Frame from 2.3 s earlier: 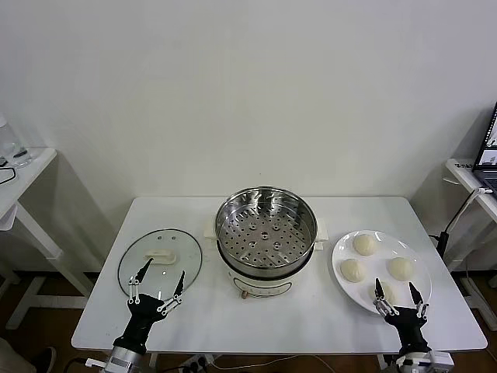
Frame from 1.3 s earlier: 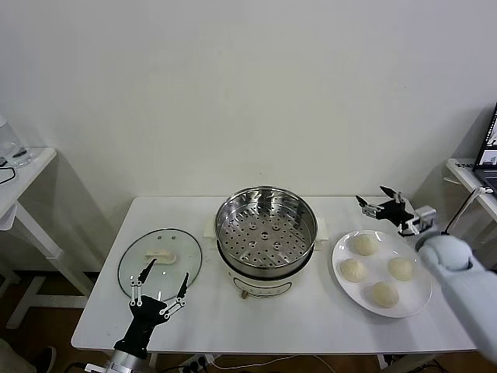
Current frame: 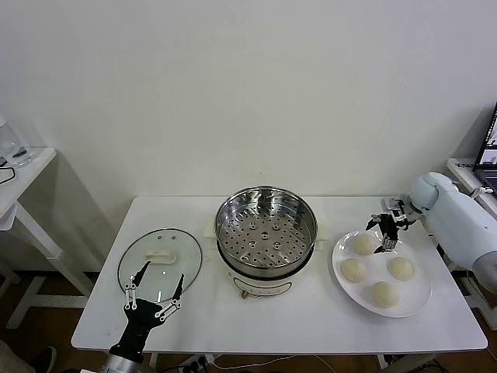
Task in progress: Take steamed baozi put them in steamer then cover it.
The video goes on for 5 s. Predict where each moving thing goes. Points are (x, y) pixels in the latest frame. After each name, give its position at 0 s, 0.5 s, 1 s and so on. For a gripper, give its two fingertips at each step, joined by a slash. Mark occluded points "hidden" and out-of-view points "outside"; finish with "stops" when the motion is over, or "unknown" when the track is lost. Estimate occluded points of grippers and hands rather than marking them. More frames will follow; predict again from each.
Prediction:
white baozi: (365, 244) (365, 244) (360, 232) (338, 210) (293, 188) (273, 196) (262, 210) (259, 213) stops
robot's right gripper: (369, 227)/(376, 251) (364, 231)/(371, 253) (361, 224)/(369, 244) (322, 181)/(338, 199) (273, 180)/(297, 189) (256, 202)/(280, 206) (250, 211)/(274, 214) (247, 213)/(275, 217) (273, 191)/(300, 206) (340, 207)/(355, 232) (353, 240)/(364, 266)

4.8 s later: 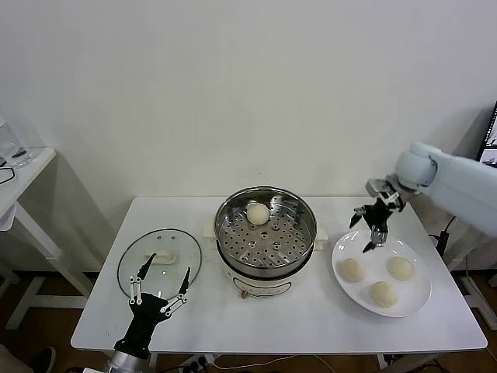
white baozi: (353, 270) (353, 270) (351, 270) (355, 262) (343, 223) (293, 211) (258, 224) (246, 232) (244, 235) stops
robot's left gripper: (155, 254)/(192, 267) (152, 253)/(188, 267) (151, 253)/(187, 266) (147, 250)/(184, 262) (150, 246)/(187, 259) (152, 243)/(189, 256) (150, 242)/(188, 254) (148, 242)/(186, 253) (150, 243)/(188, 255) (155, 245)/(192, 258) (151, 247)/(188, 260)
robot's right gripper: (352, 230)/(364, 256) (351, 250)/(361, 275) (348, 256)/(357, 280) (352, 251)/(361, 272) (336, 206)/(350, 227) (278, 203)/(293, 222) (245, 220)/(257, 238) (235, 228)/(248, 250) (254, 215)/(270, 238) (343, 222)/(364, 246) (377, 262)/(398, 288)

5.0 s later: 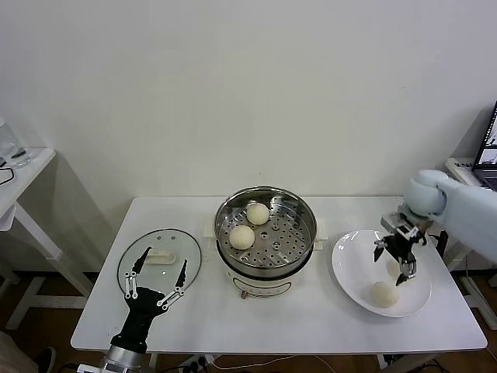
white baozi: (384, 294) (384, 294) (382, 290) (359, 245) (313, 211) (284, 228) (278, 247) (276, 250) stops
robot's right gripper: (377, 262)/(398, 288) (376, 277)/(394, 304) (375, 280)/(391, 302) (353, 230)/(371, 249) (290, 202)/(315, 212) (268, 236)/(294, 238) (265, 254)/(291, 252) (261, 248)/(293, 248) (319, 198)/(342, 220) (392, 220)/(403, 246) (402, 246)/(408, 272)

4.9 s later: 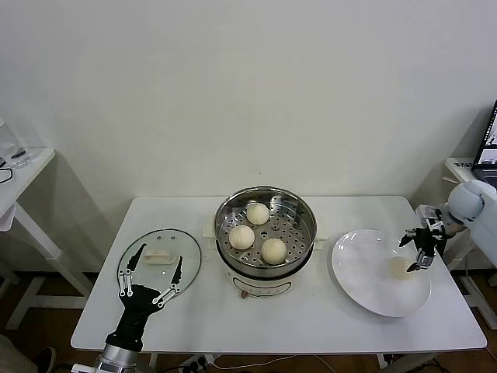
white baozi: (401, 268) (401, 268) (401, 264) (365, 214) (311, 200) (296, 213) (290, 221) (287, 227) stops
robot's left gripper: (145, 244)/(184, 256) (143, 244)/(182, 256) (143, 243)/(181, 255) (146, 241)/(184, 253) (147, 240)/(186, 252) (144, 240)/(183, 252) (143, 240)/(182, 252) (142, 239)/(181, 251) (143, 238)/(182, 250) (135, 230)/(173, 243) (135, 230)/(167, 244)
robot's right gripper: (402, 243)/(409, 269) (399, 252)/(403, 275) (399, 250)/(403, 270) (359, 202)/(367, 222) (304, 192)/(316, 210) (285, 206)/(298, 223) (283, 214)/(296, 231) (278, 214)/(294, 235) (266, 194)/(281, 219) (270, 121)/(259, 151) (362, 142)/(332, 154)

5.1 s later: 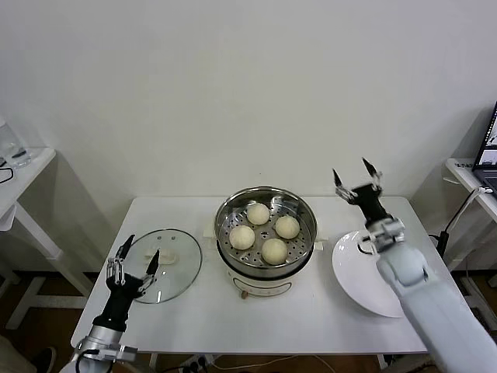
glass lid with white handle: (160, 265) (160, 265) (160, 265) (160, 265) (160, 265) (160, 265) (160, 265) (151, 257) (151, 247) (189, 228) (228, 208)
robot's left gripper: (135, 232)/(163, 247) (142, 249)/(157, 265) (151, 246)/(160, 263) (158, 240)/(166, 257) (160, 234)/(168, 250) (162, 230)/(169, 247) (164, 233)/(168, 244) (164, 239)/(164, 242) (144, 219)/(146, 222) (143, 171)/(146, 174) (221, 174)/(223, 177)
robot's right gripper: (375, 156)/(345, 165) (409, 216)/(377, 216) (411, 239)/(378, 237) (406, 245)/(374, 243) (405, 247)/(373, 246) (405, 246)/(373, 245) (405, 244)/(372, 243) (402, 243)/(370, 242) (399, 240)/(367, 239) (404, 236)/(372, 236) (410, 232)/(377, 231)

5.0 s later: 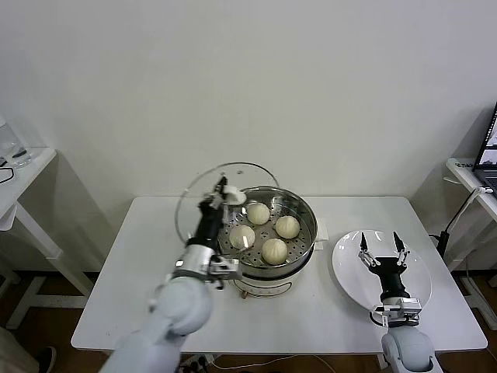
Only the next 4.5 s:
glass lid with white handle: (228, 208) (256, 219) (268, 220) (267, 222) (266, 225) stops
robot's left gripper: (221, 174)/(223, 177) (257, 186)/(258, 190) (272, 188)/(273, 191) (275, 190)/(275, 194) (275, 193)/(275, 196) (273, 196)/(273, 199) (272, 197)/(272, 201) (270, 195)/(271, 211) (247, 196)/(255, 220) (180, 197)/(206, 215)
robot's right gripper: (410, 232)/(377, 231) (410, 233)/(377, 231) (408, 233)/(376, 231) (408, 233)/(376, 231) (407, 233)/(375, 231) (408, 233)/(375, 231) (407, 232)/(375, 230) (406, 232)/(374, 231) (406, 233)/(374, 231) (406, 244)/(375, 239)

